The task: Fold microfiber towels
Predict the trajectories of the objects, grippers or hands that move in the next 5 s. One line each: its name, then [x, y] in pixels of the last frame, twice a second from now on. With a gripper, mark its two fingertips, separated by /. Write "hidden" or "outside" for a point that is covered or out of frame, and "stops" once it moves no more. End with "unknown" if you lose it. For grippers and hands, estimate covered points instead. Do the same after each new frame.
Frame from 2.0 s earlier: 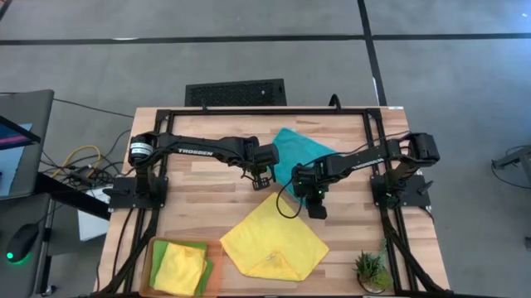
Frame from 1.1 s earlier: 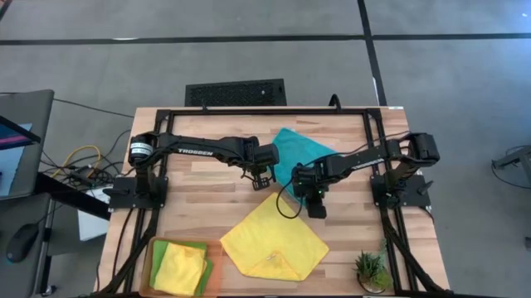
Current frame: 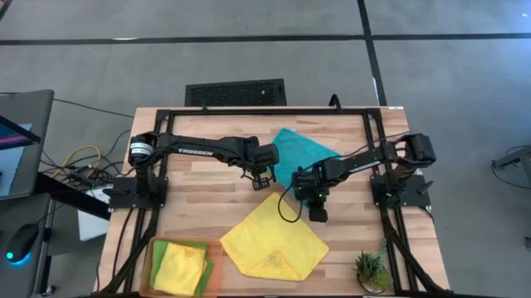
robot's left gripper: [263, 166]/[263, 166] [266, 164]/[266, 164] [265, 157]/[265, 157] [267, 149]/[267, 149] [275, 142]/[275, 142] [276, 140]/[276, 141] [277, 136]/[281, 142] [269, 154]/[269, 162] [273, 153]/[272, 161] stops
robot's right gripper: [310, 211]/[310, 210] [318, 204]/[318, 204] [324, 182]/[324, 182] [330, 165]/[330, 165] [337, 158]/[337, 158] [337, 158]/[338, 156] [333, 160]/[337, 152] [330, 166]/[335, 156] [325, 167]/[329, 156] stops

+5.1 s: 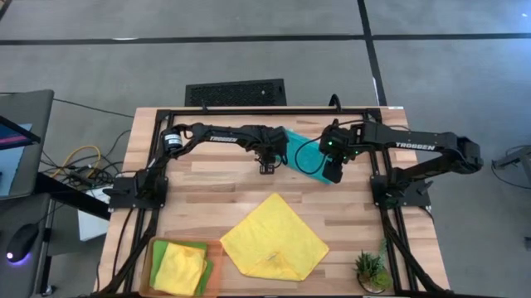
teal microfiber towel: [304, 155] [309, 157] [314, 160] [316, 163] [316, 163] [315, 164] stops
robot's left gripper: [271, 151]/[272, 157] [279, 152]/[279, 153] [296, 158]/[296, 158] [294, 152]/[294, 152] [289, 149]/[289, 149] [282, 143]/[282, 143] [288, 145]/[288, 145] [290, 147]/[290, 147] [305, 155]/[305, 155] [311, 157]/[311, 157] [313, 163]/[313, 163]
robot's right gripper: [325, 167]/[329, 157] [330, 166]/[334, 156] [332, 163]/[337, 153] [329, 165]/[332, 155] [326, 171]/[330, 161] [324, 178]/[328, 168] [322, 180]/[325, 171] [319, 174]/[323, 164] [324, 167]/[328, 157] stops

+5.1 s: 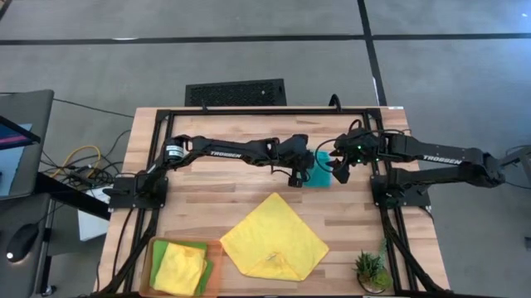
robot's left gripper: [313, 163]/[313, 163] [313, 162]/[313, 165] [315, 157]/[315, 164] [304, 150]/[306, 158] [299, 138]/[301, 146] stops
robot's right gripper: [326, 164]/[330, 154] [326, 164]/[330, 154] [326, 164]/[330, 155] [321, 181]/[323, 171] [315, 187]/[317, 177] [312, 185]/[315, 175] [317, 180]/[320, 170] [318, 181]/[320, 172] [319, 176]/[319, 175] [321, 170]/[321, 170] [332, 166]/[332, 165]

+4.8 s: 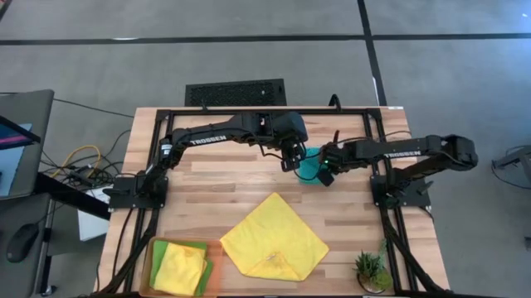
robot's left gripper: [297, 140]/[299, 149] [297, 140]/[299, 149] [297, 140]/[299, 149] [297, 141]/[299, 149] [295, 141]/[297, 150] [292, 153]/[293, 161] [300, 164]/[305, 168] [303, 174]/[308, 176] [303, 171]/[309, 171] [304, 167]/[310, 168] [307, 165]/[307, 165]
robot's right gripper: [329, 165]/[330, 165] [336, 166]/[337, 165] [335, 168]/[338, 167] [335, 161]/[345, 159] [343, 162]/[352, 161] [334, 161]/[341, 157] [333, 163]/[338, 158] stops

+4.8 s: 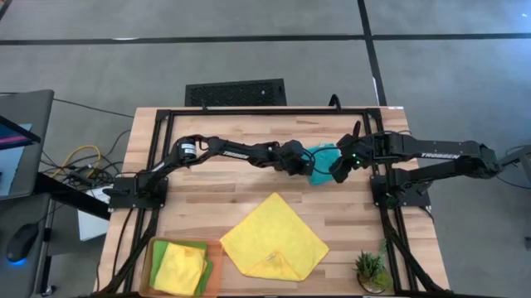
teal microfiber towel: [324, 163] [309, 166] [294, 168] [277, 172] [274, 173] stops
robot's left gripper: [305, 166]/[308, 167] [303, 168]/[303, 169] [277, 168]/[277, 168] [255, 169]/[255, 169] [253, 168]/[256, 172] [263, 165]/[267, 170] [270, 169]/[273, 174] [272, 167]/[275, 173] [269, 168]/[274, 176] [268, 168]/[273, 178] [269, 171]/[269, 172]

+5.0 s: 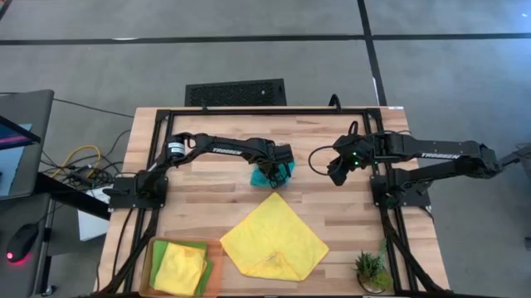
teal microfiber towel: [271, 171] [255, 177] [239, 183] [209, 216] [177, 257] [178, 263] [179, 268] stops
robot's left gripper: [269, 171]/[269, 172] [261, 169]/[261, 169] [243, 175]/[243, 175] [213, 204]/[213, 204] [180, 246]/[180, 246] [178, 259]/[178, 259] [173, 256]/[179, 262] [166, 260]/[173, 269] [167, 255]/[175, 262] [157, 247]/[166, 252] [173, 251]/[181, 259]

